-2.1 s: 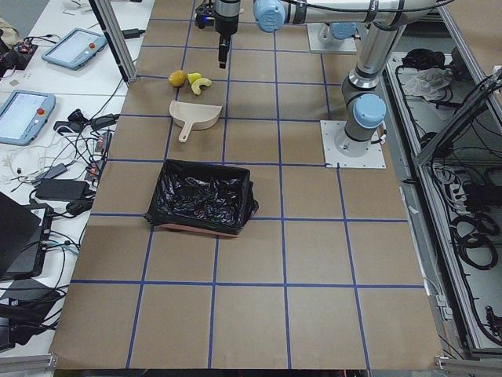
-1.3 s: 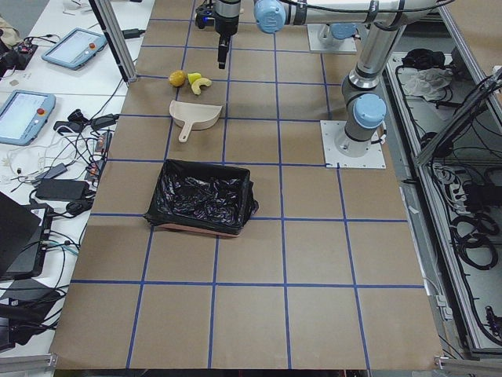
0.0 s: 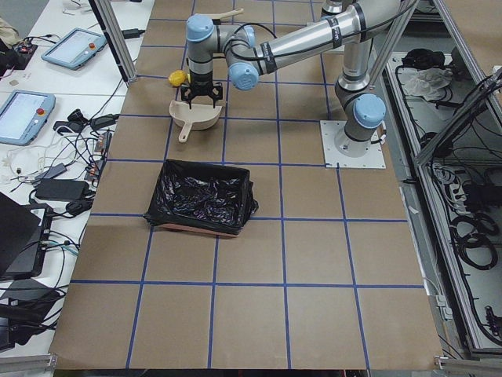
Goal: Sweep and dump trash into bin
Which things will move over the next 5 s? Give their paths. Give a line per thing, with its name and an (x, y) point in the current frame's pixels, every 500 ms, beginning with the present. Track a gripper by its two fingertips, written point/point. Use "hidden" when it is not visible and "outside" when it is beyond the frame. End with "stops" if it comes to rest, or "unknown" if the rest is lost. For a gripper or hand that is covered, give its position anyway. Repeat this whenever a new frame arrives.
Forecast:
beige hand brush with black bristles: (213, 18) (213, 18) (213, 18) (213, 18) (213, 18) (213, 18) (212, 19) (208, 20) (204, 21) (200, 26) (196, 38)
robot's left gripper: (192, 109)/(213, 108) (182, 122)/(201, 125) (179, 130)/(198, 132) (181, 134)/(200, 134) (179, 134)/(197, 135) (178, 135)/(195, 136) (182, 137)/(191, 137) stops
robot's right gripper: outside (237, 7)/outside (237, 15)/(238, 6) (236, 19)/(237, 11) (237, 21)/(237, 13) (236, 20)/(237, 14) (236, 19)/(236, 16) (233, 19)/(233, 16) (228, 21)/(228, 18) (220, 29)/(221, 27) (214, 42)/(214, 39)

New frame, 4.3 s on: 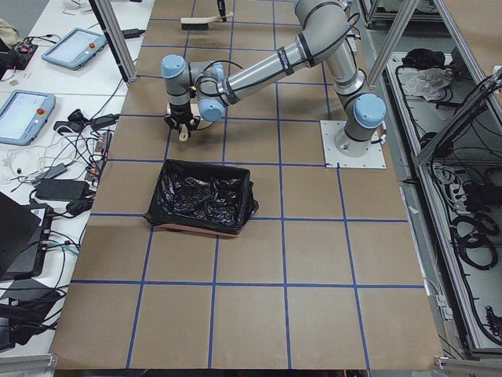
beige hand brush with black bristles: (202, 22) (197, 34) (193, 46) (189, 56) (188, 63) (187, 69) (187, 77) (188, 85) (191, 85) (192, 78) (193, 68)
robot's right gripper: (224, 24)/(224, 22) (216, 38)/(216, 35) (213, 50)/(213, 47) (214, 59)/(214, 56) (215, 66)/(215, 63) (217, 75)/(217, 72) (219, 82)/(219, 79) (219, 91)/(220, 88) (222, 98)/(223, 95) (222, 100)/(224, 98) (216, 77)/(218, 74)

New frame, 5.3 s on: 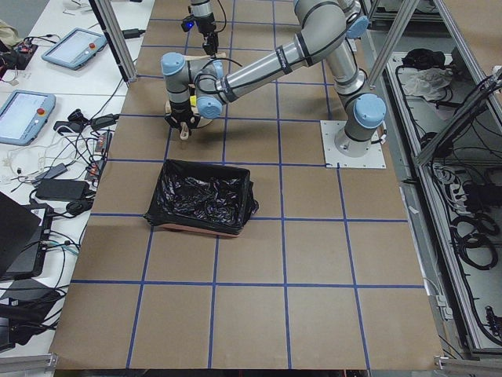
beige dustpan: (189, 115) (189, 115) (188, 115) (186, 115) (190, 119) (198, 144) (207, 174) (215, 194) (224, 206) (224, 201) (225, 199)
beige hand brush with black bristles: (193, 62) (190, 55) (188, 49) (187, 46) (190, 28) (196, 20) (203, 15) (207, 14) stops
orange-yellow potato: hidden hidden (175, 107) (173, 111) (177, 117) (187, 142) (197, 172) (207, 193) (217, 206) (213, 200) (210, 196)
yellow sponge: (191, 101) (191, 101) (191, 101) (191, 104) (193, 109) (198, 132) (203, 159) (210, 177) (218, 190) (219, 186) (221, 185)
curved croissant piece: (198, 108) (198, 108) (199, 109) (201, 109) (206, 111) hidden hidden hidden (234, 186) hidden hidden
robot's left gripper: (183, 135)/(190, 135) (183, 134)/(190, 134) (183, 136)/(190, 136) (184, 138)/(191, 138) (191, 142)/(199, 141) (204, 166)/(213, 163) (226, 197)/(235, 192) (250, 218)/(258, 211) (259, 223)/(267, 215) (250, 219)/(259, 213) (235, 226)/(246, 222)
robot's right gripper: (215, 65)/(217, 62) (213, 52)/(214, 49) (215, 54)/(216, 51) (214, 49)/(214, 46) (215, 30)/(215, 27) (223, 16)/(223, 13) (228, 14)/(228, 11) (230, 18)/(230, 15) stops

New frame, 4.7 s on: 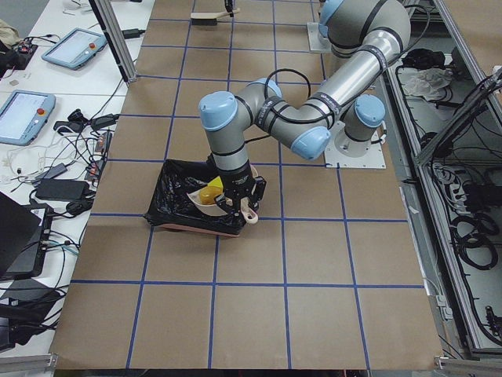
beige dustpan: (224, 197) (225, 202) (227, 206) (229, 208) (230, 208) (229, 209) (228, 209) (224, 210) (220, 211) (216, 208) (210, 198)
yellow sponge: (220, 184) (223, 187) (227, 190) (228, 192) (227, 193) (225, 195) (224, 196) hidden hidden hidden (224, 213)
curved croissant piece: hidden hidden hidden (248, 196) (246, 196) (243, 197) (240, 197) (234, 193) (229, 189) stops
robot's left gripper: (243, 220)/(253, 215) (230, 230)/(241, 227) (222, 234)/(234, 232) (216, 235)/(227, 234) (211, 230)/(222, 230) (204, 226)/(215, 225) (199, 225)/(210, 224) (192, 220)/(204, 220) (187, 221)/(198, 221) (184, 220)/(195, 221) (177, 210)/(187, 212)
robot's right gripper: (232, 19)/(232, 16) (231, 20)/(231, 13) (229, 15)/(230, 6) outside outside outside outside outside outside stops

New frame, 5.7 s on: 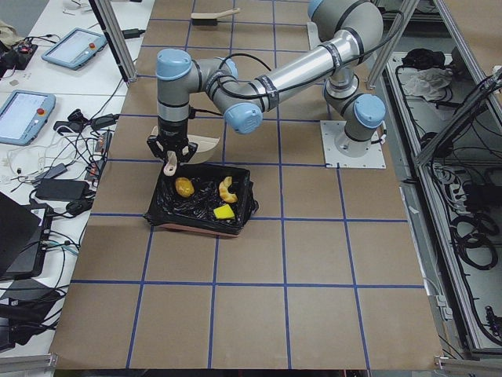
beige dustpan: (187, 148) (189, 135) (190, 122) stops
robot's left gripper: (168, 168)/(178, 170) (169, 143)/(178, 144) (177, 137)/(185, 138) (179, 136)/(187, 136) (181, 136)/(188, 136) (182, 137)/(190, 137) (174, 129)/(190, 130) (180, 104)/(199, 101) (200, 74)/(215, 65) (218, 65)/(225, 50) (225, 64)/(227, 48)

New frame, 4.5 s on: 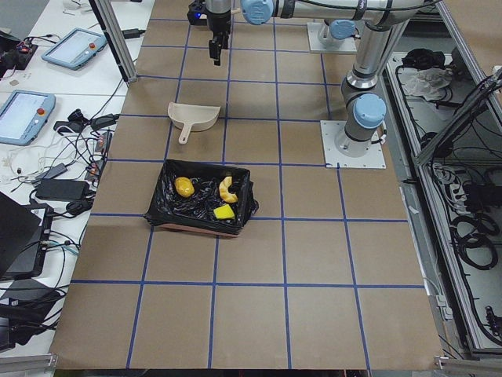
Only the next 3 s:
robot's left gripper: (217, 66)/(224, 51) (225, 64)/(227, 47) (227, 67)/(229, 51) stops

